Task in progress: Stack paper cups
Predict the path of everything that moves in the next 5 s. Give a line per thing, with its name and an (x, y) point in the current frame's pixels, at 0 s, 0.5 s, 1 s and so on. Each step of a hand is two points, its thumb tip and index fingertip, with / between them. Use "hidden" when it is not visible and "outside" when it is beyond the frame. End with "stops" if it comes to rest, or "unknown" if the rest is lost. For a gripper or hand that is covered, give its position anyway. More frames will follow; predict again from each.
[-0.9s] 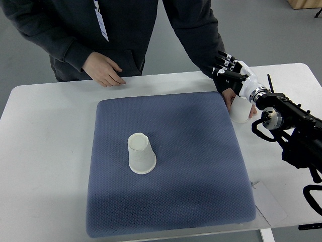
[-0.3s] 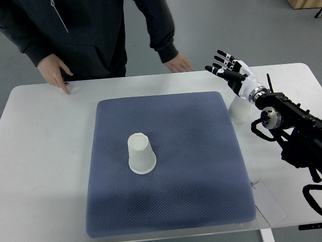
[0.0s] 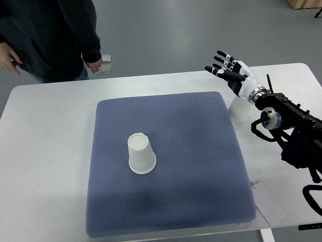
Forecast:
white paper cup: (241, 106) (241, 106) (241, 106) (241, 106) (241, 106) (241, 106) (241, 106) (241, 106) (241, 106) (235, 97) (211, 61)
white and black robot hand: (205, 68)/(217, 51) (205, 66)/(217, 49) (205, 63)/(217, 45) (218, 67)/(223, 38) (228, 101)/(216, 69) (235, 108)/(219, 78) (243, 109)/(226, 81) (248, 110)/(231, 85) (247, 108)/(232, 90) (242, 98)/(229, 84) (219, 60)/(203, 45)
human hand on the right: (94, 72)/(98, 71) (54, 78)/(60, 77) outside outside outside outside outside outside outside outside outside

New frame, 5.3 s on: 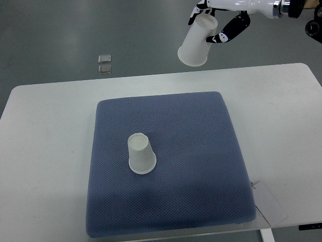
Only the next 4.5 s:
white paper cup: (197, 41) (138, 88) (130, 116) (130, 124) (135, 127) (139, 134) (140, 144) (141, 151) stops
white and black robot hand: (207, 40)/(189, 24) (148, 84)/(122, 74) (138, 112)/(113, 103) (138, 120)/(114, 112) (143, 124)/(119, 117) (146, 131)/(124, 124) (154, 132)/(113, 113) (170, 99)/(144, 70) (191, 55)/(194, 19) (205, 69)/(218, 47)

